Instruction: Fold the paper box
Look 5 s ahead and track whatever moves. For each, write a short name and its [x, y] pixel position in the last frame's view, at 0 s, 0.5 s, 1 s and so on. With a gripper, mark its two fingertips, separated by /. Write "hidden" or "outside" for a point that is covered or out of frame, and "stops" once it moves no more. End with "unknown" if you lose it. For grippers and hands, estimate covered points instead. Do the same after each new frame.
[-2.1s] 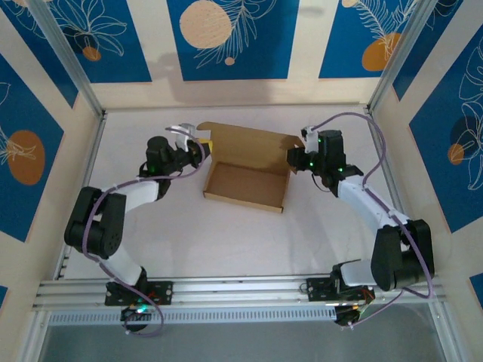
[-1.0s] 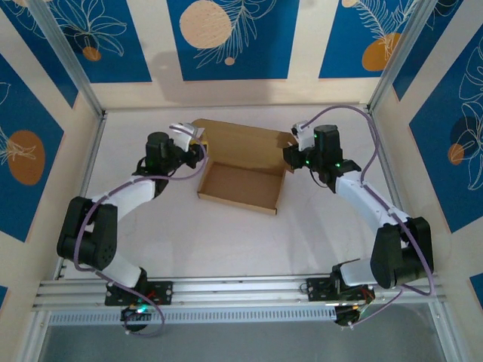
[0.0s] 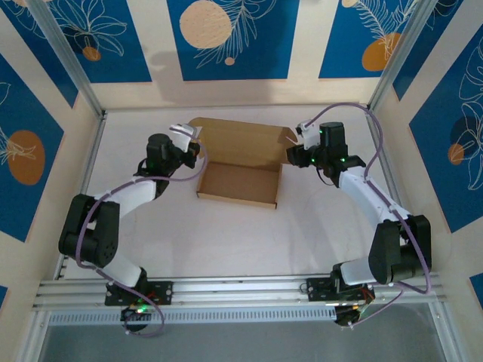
brown cardboard box: [241, 162] [235, 163] [236, 164] [237, 168] [238, 172] [239, 175] [239, 175] [239, 177] [241, 183] [244, 186] [246, 186]
robot's left gripper: [200, 141]/[200, 141] [197, 140]/[197, 140] [196, 144]/[196, 144] [196, 149]/[196, 149] [199, 157]/[199, 157] [198, 162]/[198, 162] [200, 160]/[200, 160] [199, 164]/[200, 164] [201, 170]/[201, 170] [204, 173]/[204, 173] [206, 172]/[206, 172]
robot's right gripper: [288, 151]/[297, 148] [281, 152]/[281, 152] [280, 149]/[281, 149] [279, 156]/[279, 156] [280, 157]/[280, 157] [278, 161]/[279, 161] [280, 162]/[280, 162] [279, 163]/[280, 163] [278, 171]/[283, 171] [269, 188]/[286, 186] [289, 196]/[299, 195]

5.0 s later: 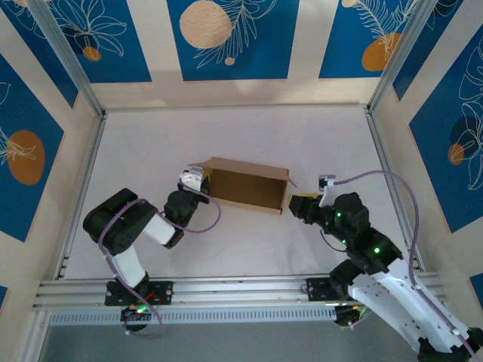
brown cardboard box: [246, 186] [247, 186] [252, 186] [254, 186] stops
robot's left gripper: [206, 172]/[206, 172] [207, 172]/[207, 172] [213, 173]/[213, 173] [211, 175]/[223, 180] [214, 180]/[226, 188] [211, 173]/[223, 179] [197, 152]/[211, 153] [199, 162]/[212, 159] [204, 175]/[217, 170] [207, 185]/[218, 180] [211, 181]/[220, 177]
robot's right gripper: [290, 196]/[299, 195] [264, 186]/[278, 197] [262, 170]/[271, 188] [274, 171]/[279, 183] [278, 170]/[282, 178] [277, 169]/[282, 179] [287, 165]/[304, 183] [303, 159]/[322, 168] [295, 163]/[312, 172] [291, 177]/[302, 183] [289, 176]/[304, 183]

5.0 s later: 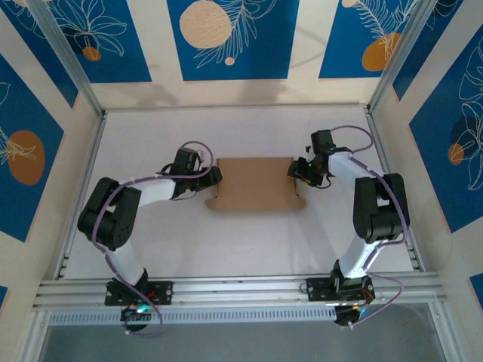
brown cardboard box: [256, 184] [257, 185] [257, 185] [251, 186] [250, 186] [250, 182] [249, 178] [247, 175] [246, 171] [243, 181] [240, 188]
robot's left gripper: [211, 181]/[220, 177] [207, 184]/[221, 180] [211, 183]/[220, 179] [212, 179]/[214, 178] [211, 178]/[212, 178] [201, 180]/[210, 175] [215, 172]/[229, 193] [232, 178]/[237, 200] [233, 175]/[235, 187] [233, 167]/[235, 181] [232, 194]/[234, 216]
robot's right gripper: [290, 176]/[300, 180] [293, 166]/[307, 177] [290, 170]/[304, 182] [292, 169]/[305, 183] [274, 175]/[285, 188] [278, 175]/[282, 184] [282, 175]/[285, 186] [282, 171]/[284, 183] [282, 169]/[284, 180] [287, 164]/[293, 183] [292, 175]/[301, 192]

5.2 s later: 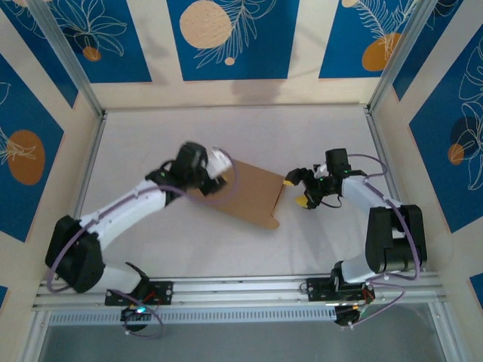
brown cardboard box: [239, 191] [239, 191] [240, 189] [241, 187] [238, 182] [233, 170] [233, 161] [235, 162] [240, 166] [245, 168] [247, 170]
robot's left gripper: [216, 168]/[225, 180] [196, 170]/[208, 172] [205, 171]/[210, 170] [208, 170]/[209, 170] [209, 168]/[209, 168] [202, 165]/[202, 165] [201, 164]/[201, 164] [205, 165]/[205, 165] [206, 166]/[207, 166] [194, 173]/[207, 172] [225, 173]/[237, 199]
robot's right gripper: [285, 183]/[296, 199] [278, 186]/[289, 202] [271, 187]/[285, 205] [268, 185]/[282, 204] [264, 180]/[275, 198] [263, 161]/[270, 176] [258, 148]/[268, 160] [255, 149]/[262, 166] [252, 159]/[261, 172] [259, 166]/[265, 175] [266, 166]/[270, 178]

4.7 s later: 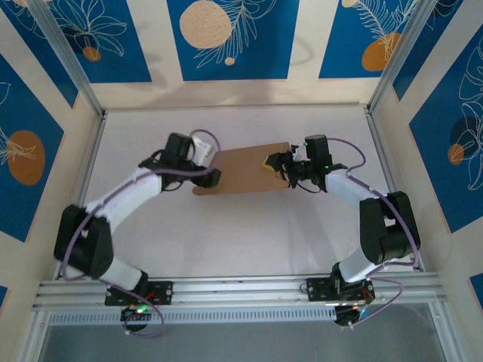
brown cardboard box: [248, 169] [246, 171] [246, 166] [244, 170] [241, 187] [240, 205] stops
robot's left gripper: [200, 167]/[218, 176] [230, 171]/[239, 195] [240, 171]/[242, 180] [238, 167]/[239, 177] [234, 184]/[234, 196] [238, 203]/[238, 213] [238, 202]/[238, 212] [238, 202]/[238, 212] [238, 202]/[238, 211] [238, 201]/[238, 211] [239, 196]/[238, 213]
robot's right gripper: [263, 165]/[268, 175] [266, 167]/[269, 179] [267, 162]/[269, 174] [277, 161]/[284, 183] [302, 163]/[311, 163] [290, 202]/[296, 192] [291, 205]/[294, 200] [292, 199]/[293, 198] [291, 199]/[292, 198] [290, 197]/[292, 195] [291, 194]/[291, 194]

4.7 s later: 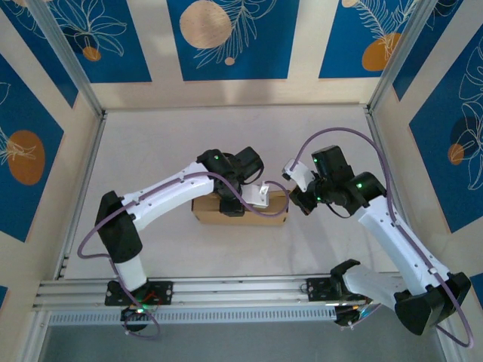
brown cardboard box: [240, 206] [241, 206] [242, 205] [241, 204] [241, 204] [241, 204] [242, 204] [243, 203] [243, 202] [243, 200] [244, 197]
robot's left gripper: [238, 201]/[238, 211] [239, 194]/[238, 215] [229, 170]/[235, 195] [183, 177]/[195, 192] [185, 190]/[189, 196] [186, 193]/[188, 196] [189, 194]/[189, 194] [191, 193]/[191, 193] stops
robot's right gripper: [291, 195]/[291, 195] [291, 193]/[291, 193] [292, 188]/[292, 188] [291, 186]/[291, 186] [291, 186]/[291, 185] [291, 186]/[291, 185] [291, 186]/[292, 184] [294, 186]/[297, 182] [297, 192]/[298, 190] [292, 187]/[292, 187] [291, 189]/[295, 184]

